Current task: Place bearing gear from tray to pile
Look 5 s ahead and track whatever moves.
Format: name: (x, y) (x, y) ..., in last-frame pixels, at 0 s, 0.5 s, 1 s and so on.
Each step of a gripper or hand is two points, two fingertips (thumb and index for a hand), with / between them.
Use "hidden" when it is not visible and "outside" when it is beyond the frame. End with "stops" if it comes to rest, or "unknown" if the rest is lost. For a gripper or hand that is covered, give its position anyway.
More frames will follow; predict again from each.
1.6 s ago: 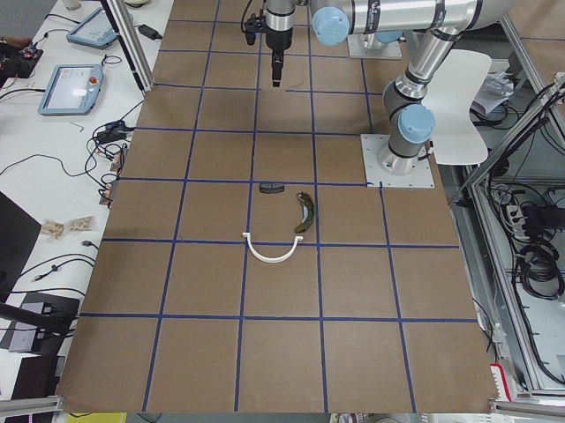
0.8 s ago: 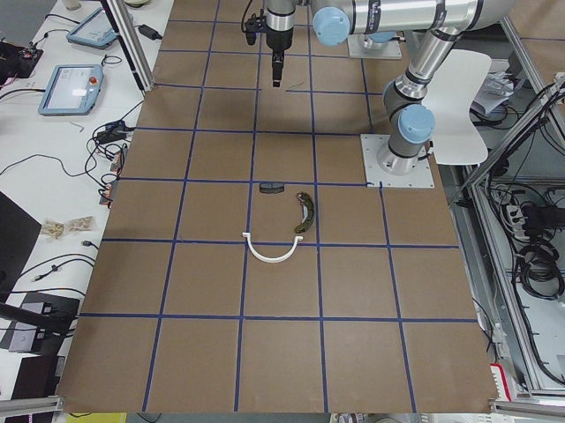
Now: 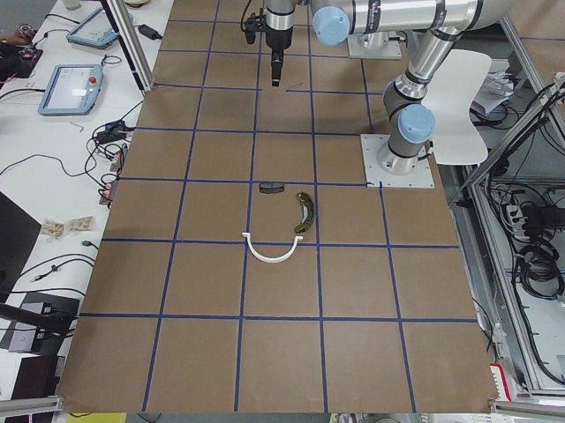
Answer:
person's hand: (29, 37)/(32, 31) (27, 39)/(30, 34) (24, 42)/(29, 38) (24, 44)/(29, 41) (25, 44)/(29, 42) (25, 44)/(30, 42) (25, 43)/(30, 41) (26, 37)/(31, 34) (28, 28)/(32, 24) (32, 21)/(36, 15) (40, 16)/(45, 11)

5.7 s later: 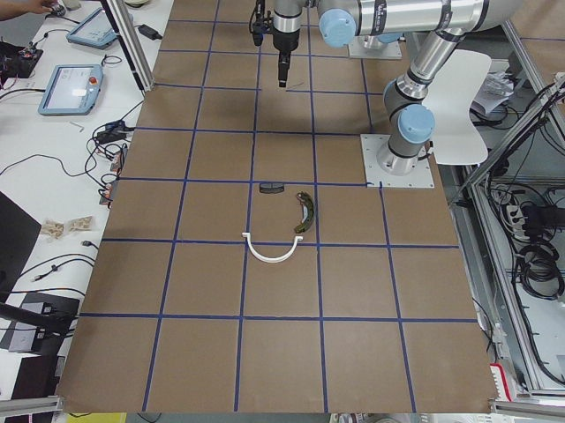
person's hand: (51, 10)/(58, 6) (48, 12)/(57, 8) (45, 16)/(55, 11) (35, 29)/(44, 25) (26, 42)/(32, 39) (18, 51)/(24, 50) stops
robot's left gripper: (283, 88)/(285, 70) (280, 90)/(283, 72) (280, 90)/(282, 72) (280, 90)/(283, 72) (282, 100)/(283, 82) (273, 101)/(278, 84) (272, 100)/(278, 85) (272, 102)/(279, 88) (272, 104)/(279, 90) (273, 104)/(278, 93) (275, 102)/(277, 97)
robot's right gripper: (261, 25)/(261, 22) (269, 71)/(269, 68) (277, 91)/(278, 86) (268, 83)/(267, 72) (250, 43)/(250, 30) outside outside outside outside stops

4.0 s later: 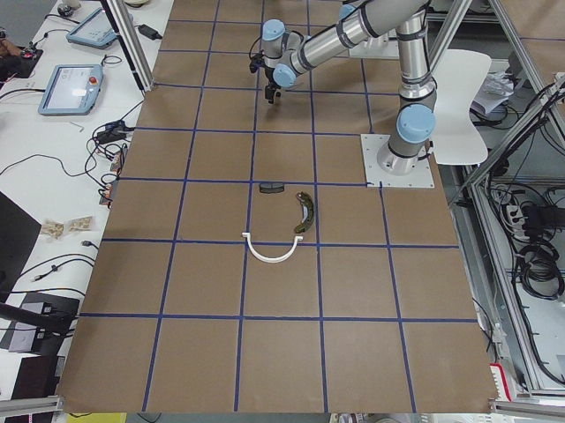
small black bearing gear: (278, 94) (277, 95) (275, 95) (272, 104) (260, 135) (249, 166) (252, 191) (265, 207) (270, 206) (276, 206) (277, 205)
small black bearing gear: hidden hidden hidden hidden hidden hidden hidden (258, 15) (265, 48) (272, 80) hidden
robot's left gripper: (272, 104)/(279, 90) (272, 104)/(278, 93) (275, 102)/(277, 97) (271, 99)/(273, 94) (249, 113)/(251, 108) (243, 159)/(245, 153) (257, 197)/(259, 190) (269, 208)/(270, 201) (273, 210)/(275, 203) (274, 211)/(276, 199) (265, 206)/(269, 187)
robot's right gripper: outside outside outside outside outside outside outside (258, 16)/(258, 13) (271, 51)/(271, 48) (273, 88)/(273, 85) (270, 92)/(271, 85)

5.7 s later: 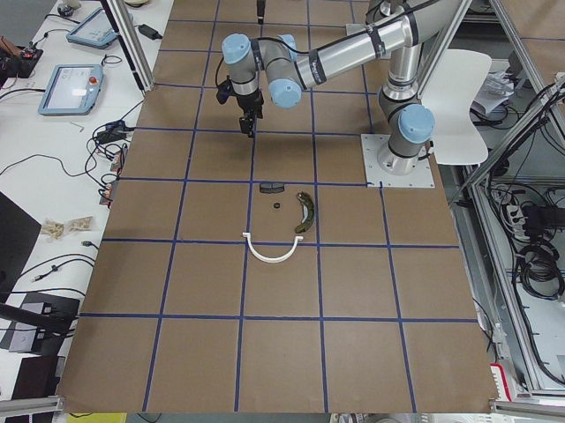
small black bearing gear: hidden hidden hidden (274, 98) (274, 98) (274, 98) (271, 103) (262, 124) (252, 145) (254, 170) (265, 199)
robot's left gripper: (252, 139)/(260, 121) (262, 104)/(269, 89) (270, 101)/(275, 86) (270, 100)/(276, 86) (270, 103)/(276, 90) (272, 103)/(277, 93) (274, 100)/(276, 96) (262, 108)/(264, 104) (249, 138)/(250, 134) (254, 182)/(255, 177) (269, 208)/(270, 202)
robot's right gripper: (260, 26)/(262, 14) outside outside outside stops

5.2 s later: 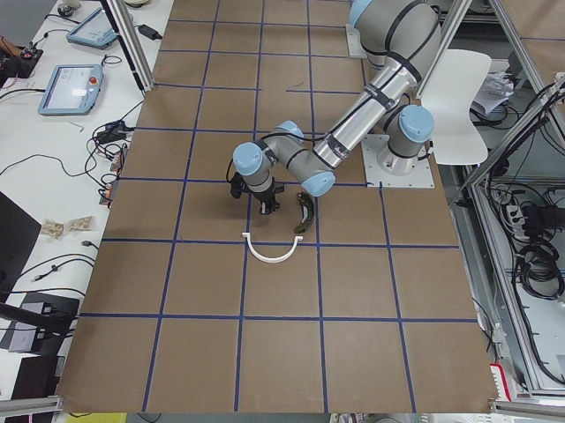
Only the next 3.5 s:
robot's left gripper: (273, 210)/(274, 204) (277, 211)/(277, 205) (277, 213)/(278, 207) (278, 215)/(280, 204) (270, 212)/(274, 190) (256, 162)/(262, 140) (264, 100)/(271, 81) (278, 73)/(285, 56)

